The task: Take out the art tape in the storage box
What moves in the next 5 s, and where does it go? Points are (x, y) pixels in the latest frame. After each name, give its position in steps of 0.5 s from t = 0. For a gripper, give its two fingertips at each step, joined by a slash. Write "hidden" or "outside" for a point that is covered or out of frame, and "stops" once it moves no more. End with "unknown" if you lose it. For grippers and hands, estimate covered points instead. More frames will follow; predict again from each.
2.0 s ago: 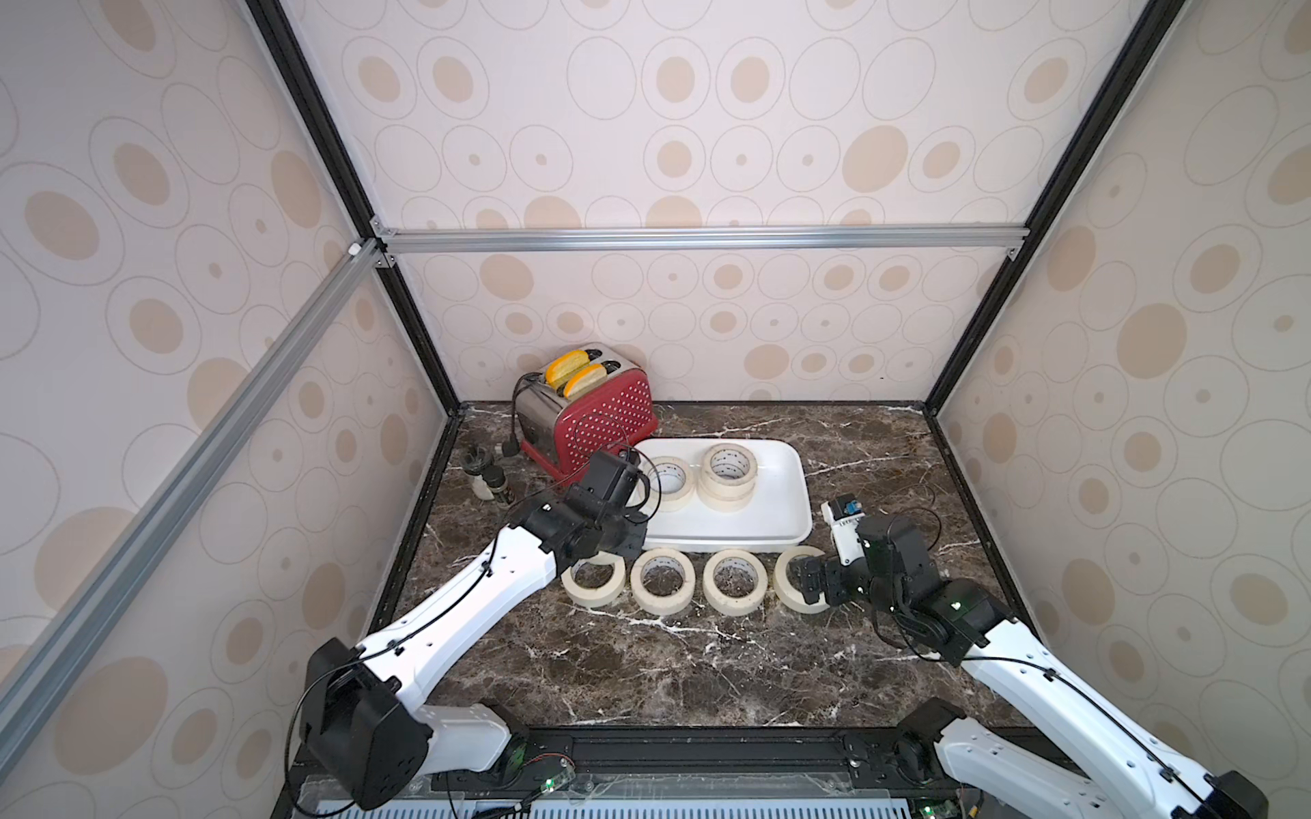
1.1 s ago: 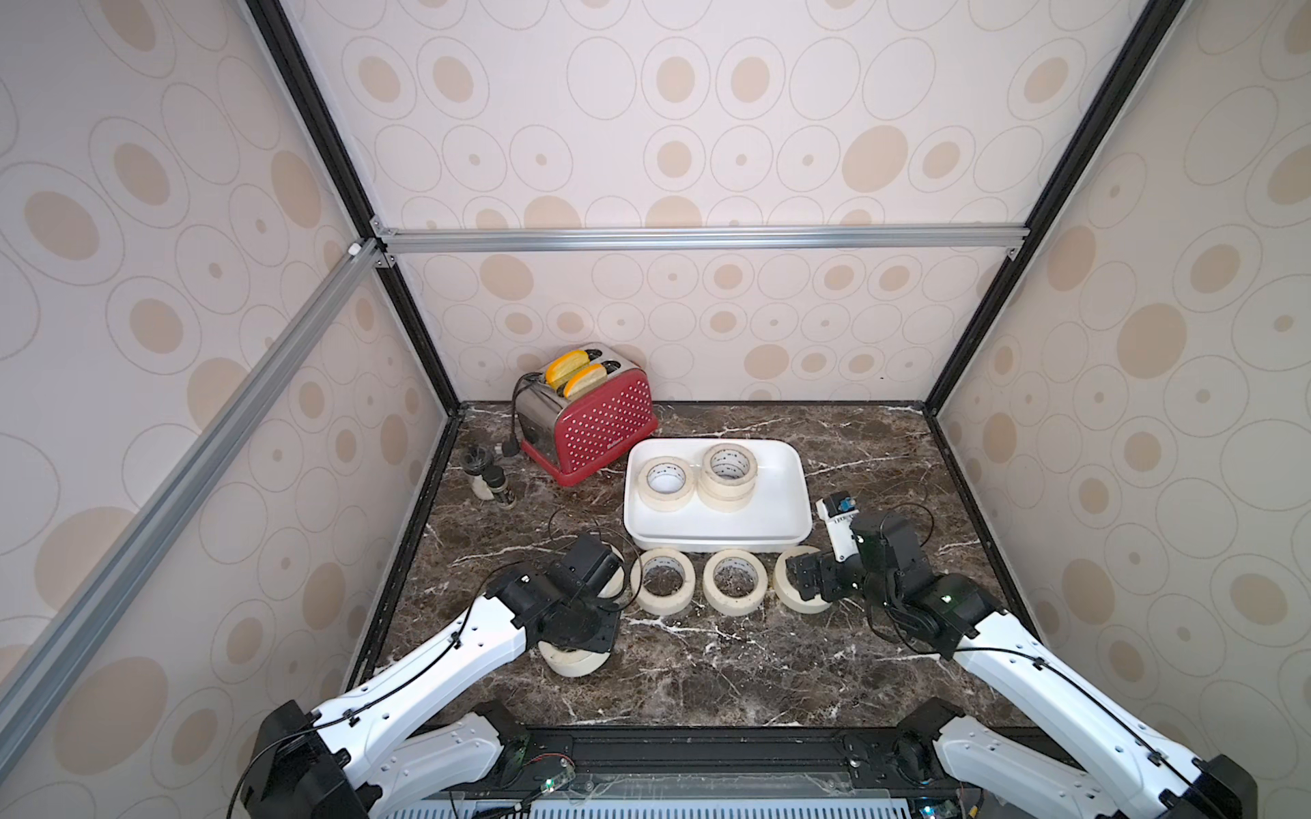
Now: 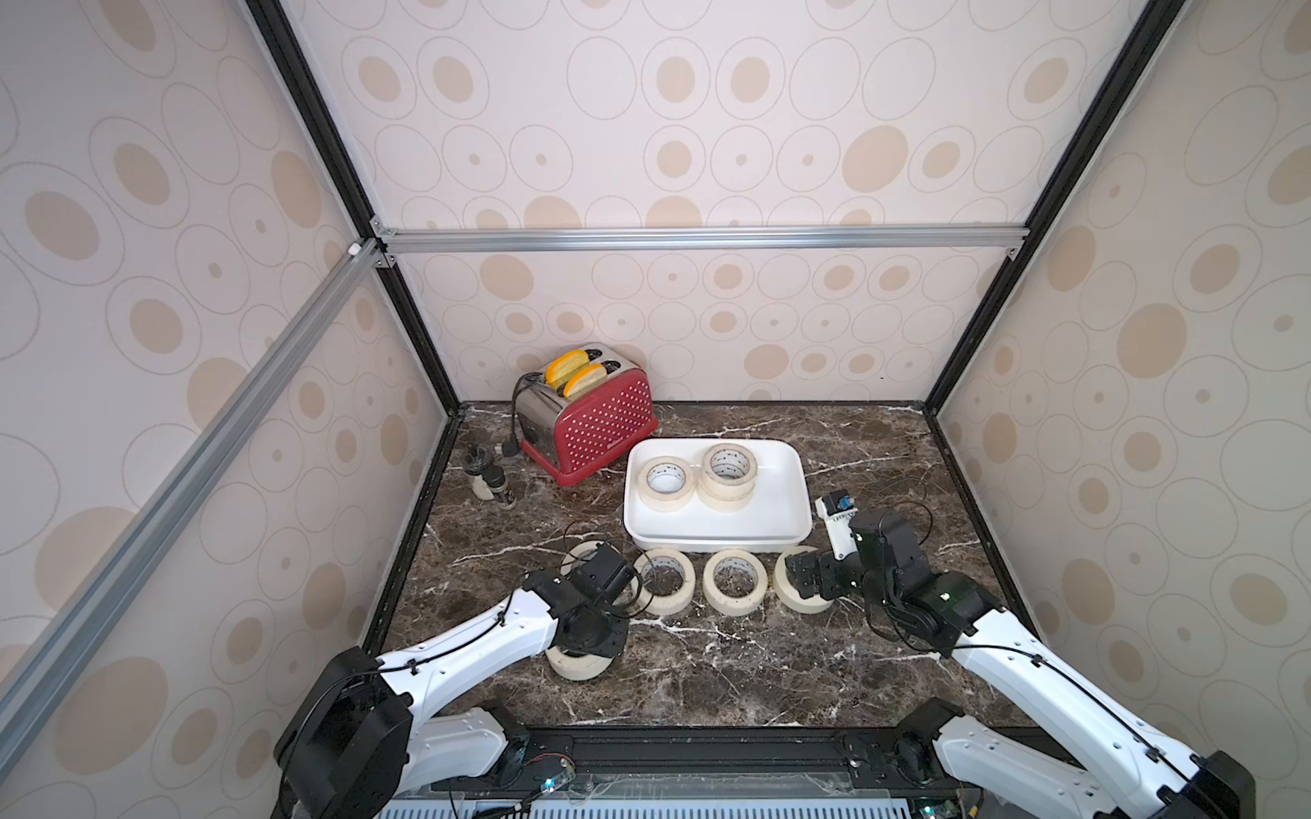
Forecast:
cream masking tape roll: (666, 483) (666, 483) (666, 483) (666, 483) hidden (666, 483) (665, 484) (664, 485) (662, 484) (655, 478) (643, 508)
robot's left gripper: (604, 641)/(615, 643) (593, 625)/(619, 630) (615, 553)/(657, 568) (645, 508)/(688, 526) (661, 488)/(696, 506) (672, 486)/(700, 504) (675, 489)/(694, 503) (680, 491)/(689, 498) (680, 492)/(688, 497) (674, 476)/(683, 480) (661, 505)/(671, 508)

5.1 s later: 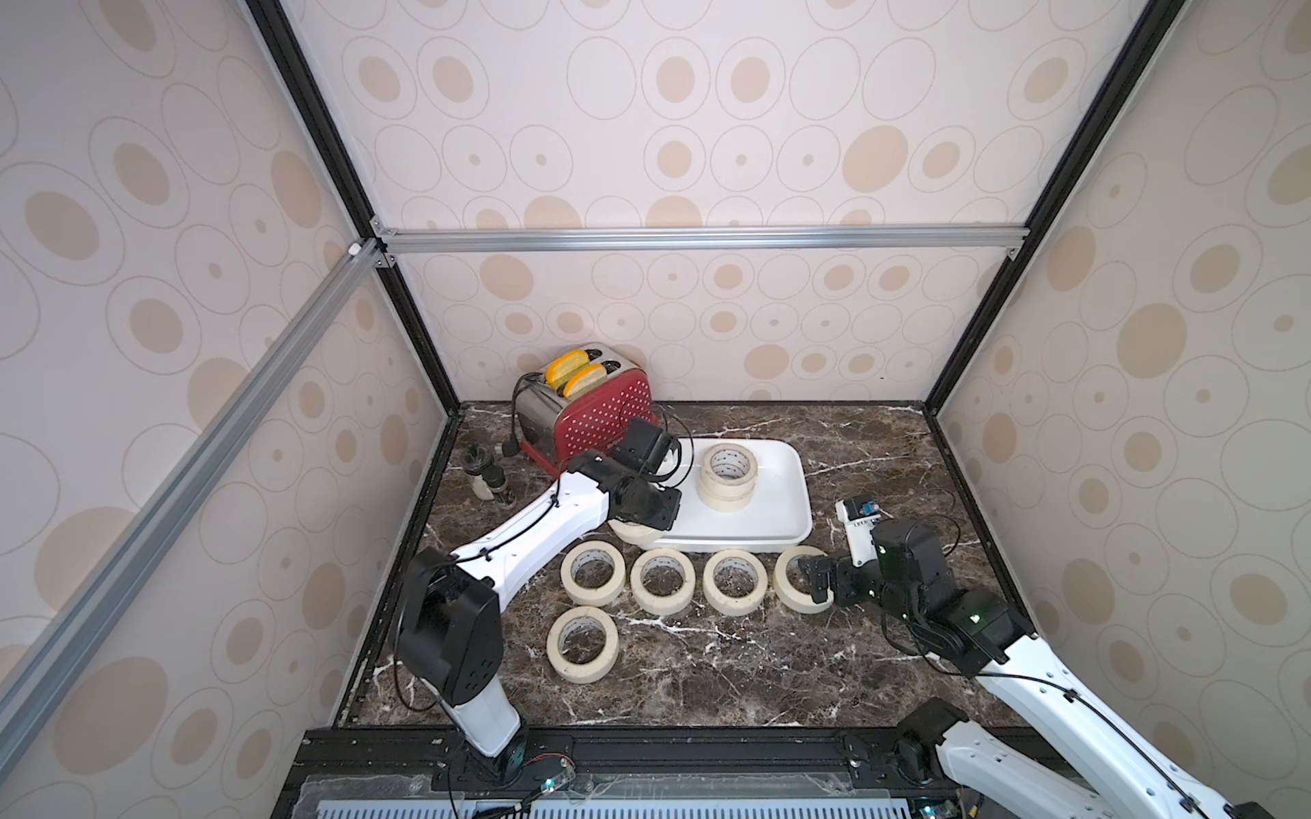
cream masking tape roll: (639, 518) (650, 561) (651, 607) (649, 642) (651, 656) (654, 654) stops
robot's left gripper: (662, 513)/(672, 515) (671, 548)/(681, 552) (672, 614)/(682, 618) (673, 646)/(683, 649) (674, 660)/(685, 663) (678, 656)/(689, 660) (682, 654)/(692, 657) (680, 646)/(699, 652) (667, 607)/(702, 620) (622, 544)/(675, 566) (585, 519)/(643, 545)
robot's right gripper: (801, 561)/(854, 549) (799, 559)/(851, 547) (798, 560)/(850, 548) (796, 559)/(848, 547) (792, 558)/(844, 546) (794, 557)/(845, 545) (796, 557)/(848, 545) (799, 559)/(851, 548) (796, 558)/(848, 546) (784, 520)/(832, 518) (767, 476)/(810, 488)

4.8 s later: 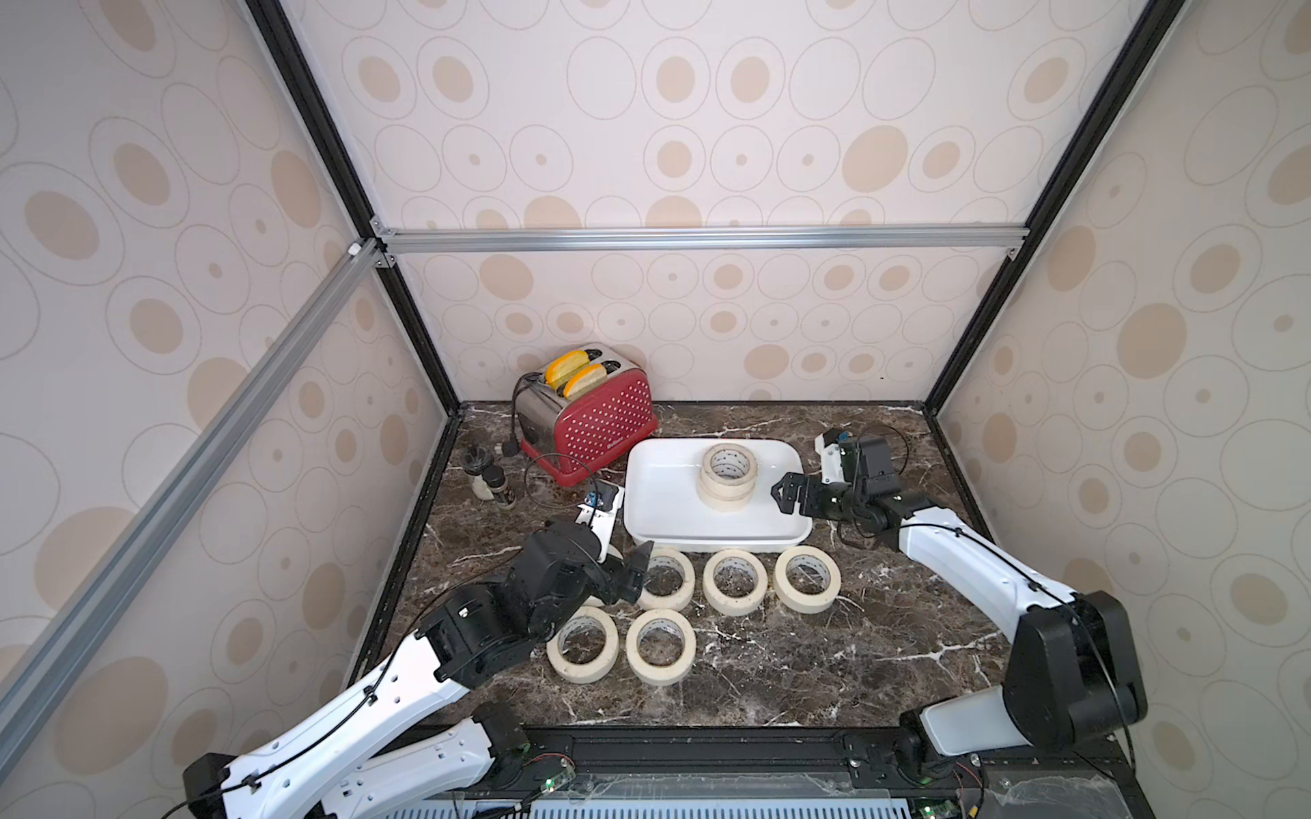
cream masking tape roll: (729, 469) (729, 469) (729, 469) (729, 469) (729, 469) (729, 469) (731, 473) (747, 492) (751, 555) (752, 630) (746, 648)
robot's right gripper: (772, 491)/(817, 498) (759, 463)/(794, 475) (746, 460)/(772, 470) (745, 465)/(759, 471) (745, 464)/(757, 469) (743, 463)/(753, 467) (748, 469)/(754, 472) (765, 479)/(773, 480) (770, 558)/(778, 556) (767, 619)/(775, 616) (766, 632)/(774, 630)

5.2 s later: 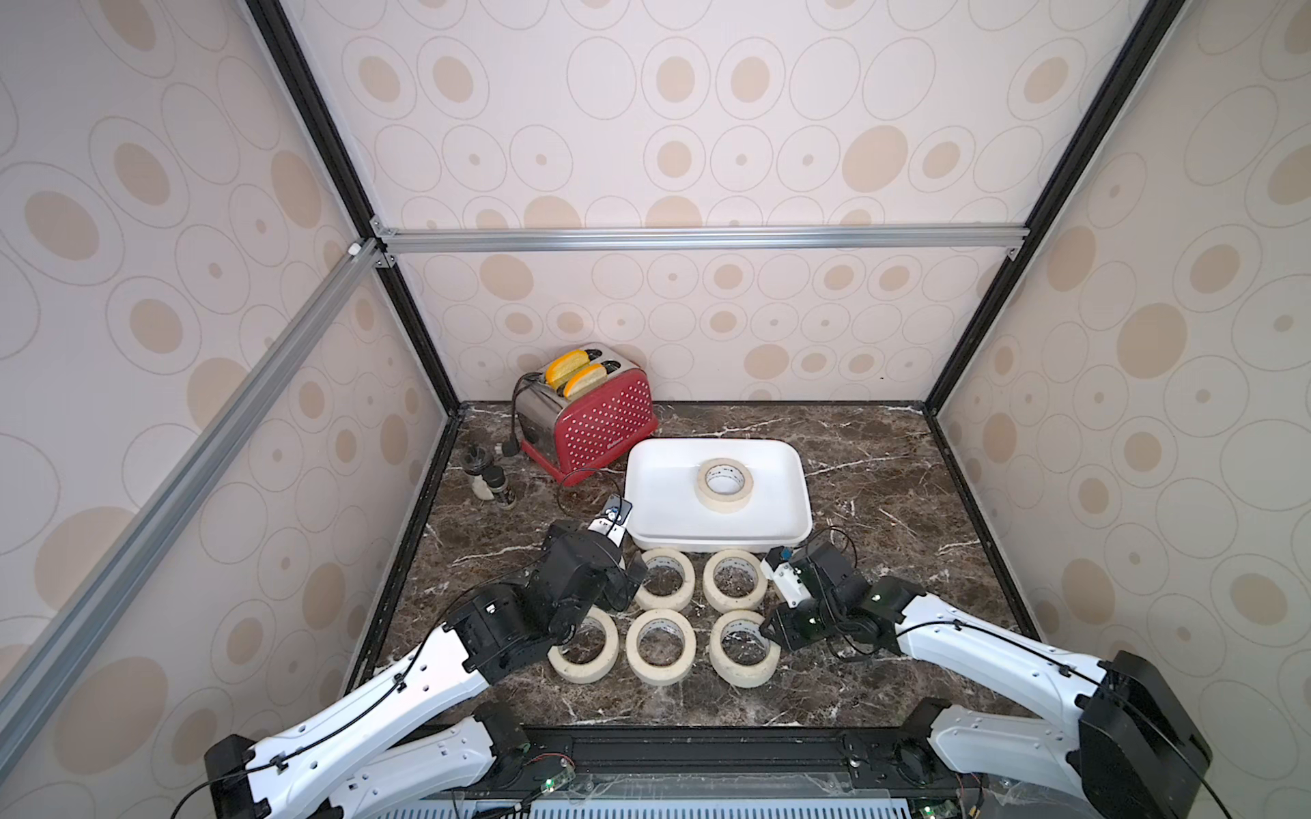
cream masking tape roll: (723, 483) (723, 483) (723, 483) (723, 483) (723, 483) (723, 483) (724, 484) (725, 485) (737, 495) (765, 518) (805, 576)
robot's right gripper: (763, 631)/(770, 628) (760, 628)/(768, 625) (758, 623)/(777, 617) (766, 549)/(803, 546) (762, 491)/(799, 496) (745, 480)/(778, 485) (736, 482)/(756, 487) (739, 482)/(748, 484) (750, 491)/(759, 493) (782, 516)/(792, 517) (828, 575)/(839, 577)

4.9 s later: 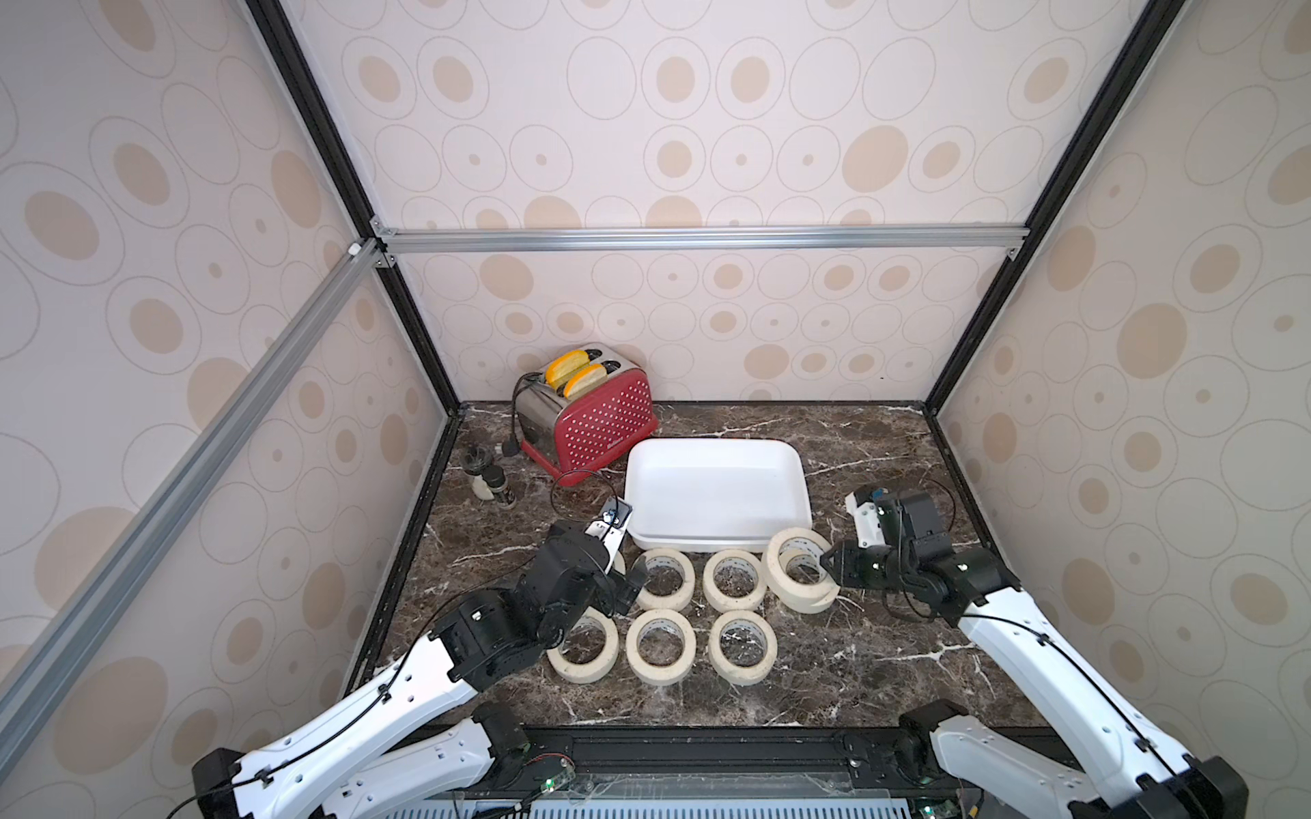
cream masking tape roll: (801, 565) (820, 621) (822, 649) stops
robot's left gripper: (586, 526)/(641, 558) (584, 525)/(639, 557) (584, 525)/(639, 557) (584, 525)/(638, 557) (584, 525)/(639, 557) (585, 525)/(639, 558) (554, 513)/(615, 535) (508, 505)/(568, 504) (500, 502)/(553, 497) (478, 521)/(529, 515) (479, 514)/(530, 507)
robot's right gripper: (822, 561)/(834, 563) (847, 619)/(859, 622) (848, 649)/(860, 652) (844, 641)/(856, 644) (838, 637)/(850, 640) (839, 612)/(870, 618) (867, 532)/(930, 541) (888, 511)/(950, 519) (868, 520)/(923, 521) stops

